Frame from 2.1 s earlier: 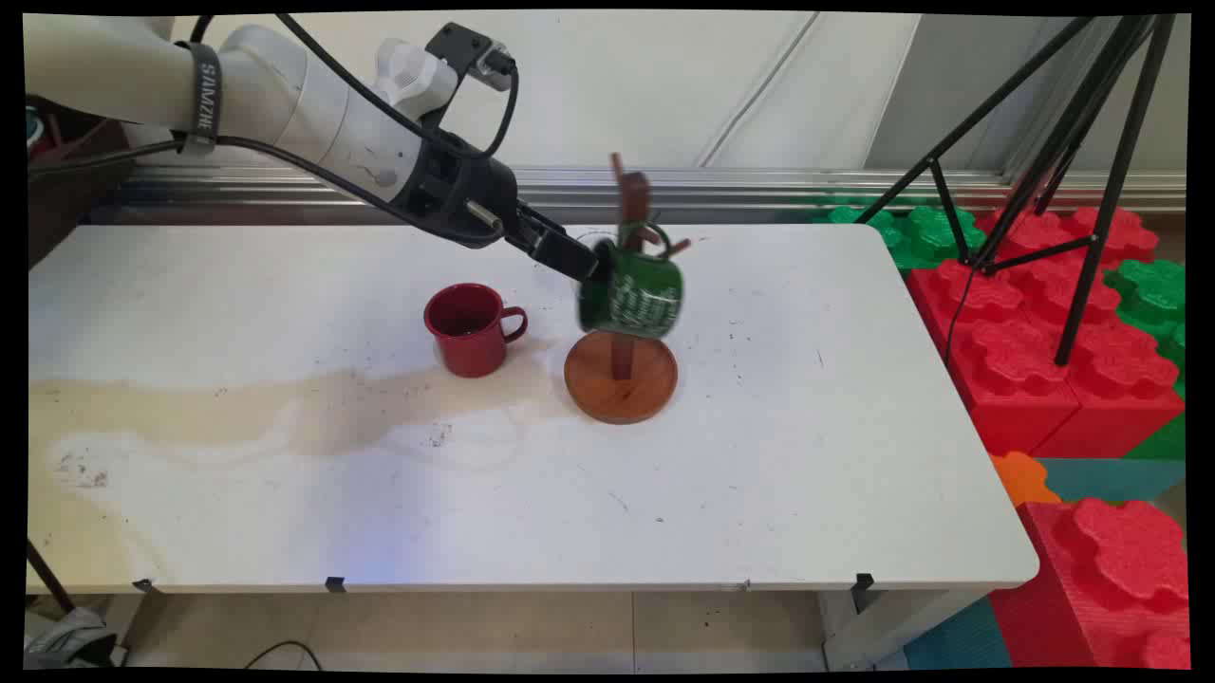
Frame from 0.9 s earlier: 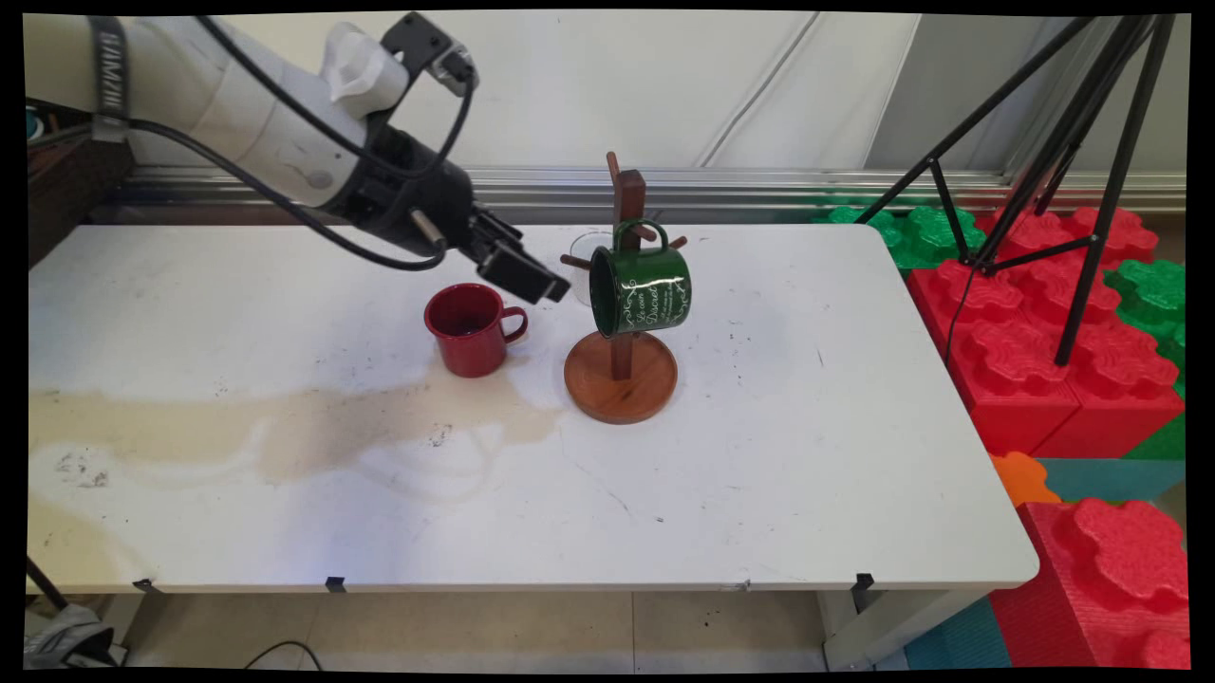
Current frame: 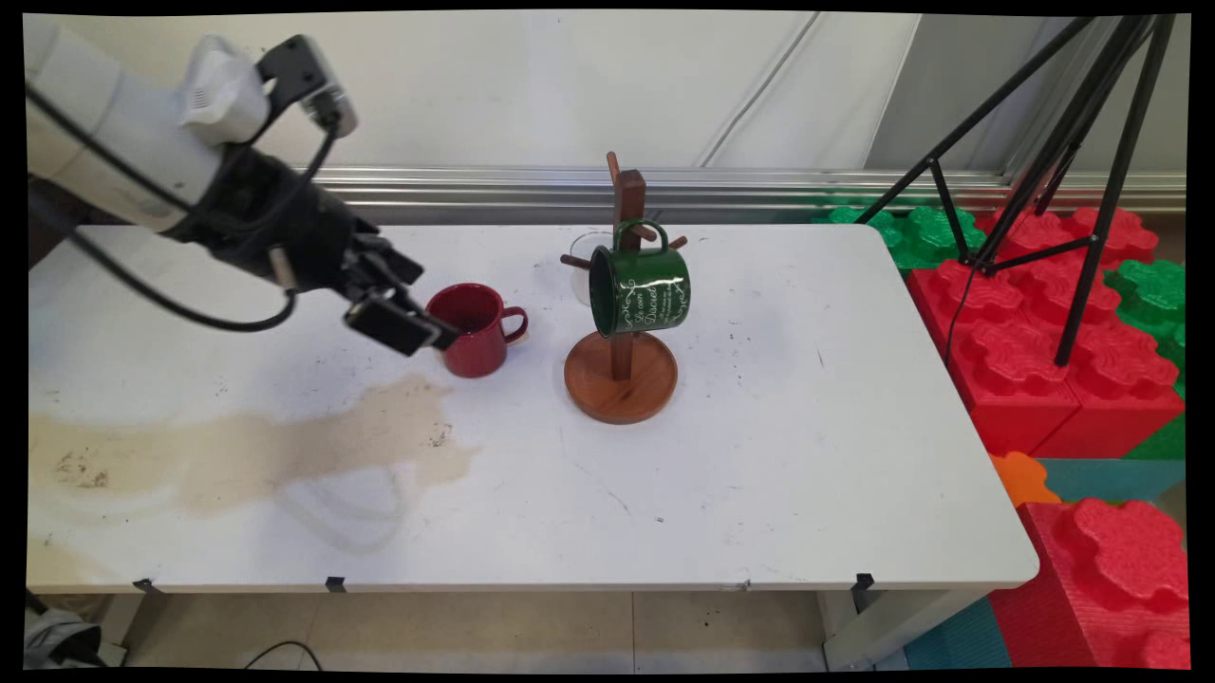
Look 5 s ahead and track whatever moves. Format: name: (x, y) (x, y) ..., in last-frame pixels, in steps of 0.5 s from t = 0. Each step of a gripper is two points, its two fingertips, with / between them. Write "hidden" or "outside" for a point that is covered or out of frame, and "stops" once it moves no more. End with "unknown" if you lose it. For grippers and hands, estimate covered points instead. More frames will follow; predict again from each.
black robot gripper: (454, 340)/(420, 273) (372, 370)/(346, 296) (393, 369)/(367, 295) (421, 367)/(395, 291) (483, 355)/(453, 285) (553, 341)/(519, 278) (623, 326)/(585, 271) (654, 328)/(617, 272) (671, 328)/(634, 273) (681, 323)/(648, 278) (664, 304)/(656, 294)

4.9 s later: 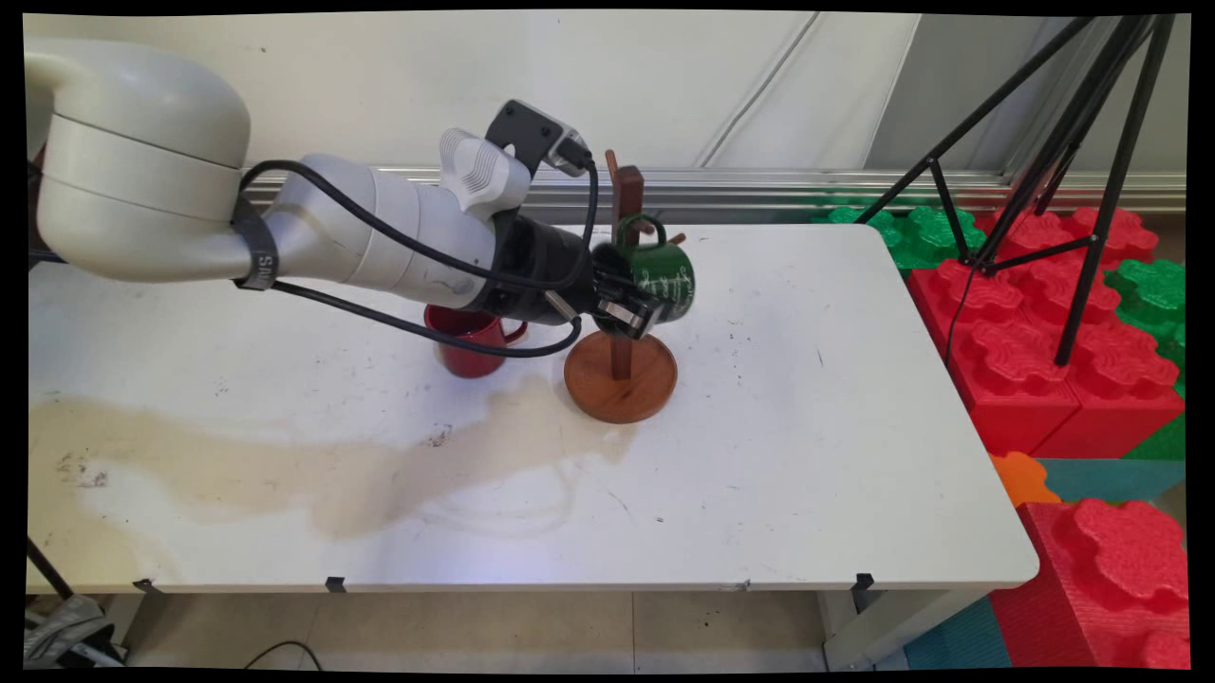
green mug with white lettering: (645, 281) (642, 272) (648, 280) (662, 307) (629, 344) (543, 369) (472, 385) (437, 396) (425, 406) (418, 416) (412, 426)
black robot gripper: (666, 305)/(659, 296) (657, 300)/(650, 291) (660, 310)/(653, 300) (673, 341)/(665, 330) (636, 380)/(630, 368) (545, 407)/(540, 395) (474, 423)/(470, 412) (439, 433)/(435, 421) (426, 441)/(423, 430) (417, 450)/(415, 438) (410, 458)/(408, 447)

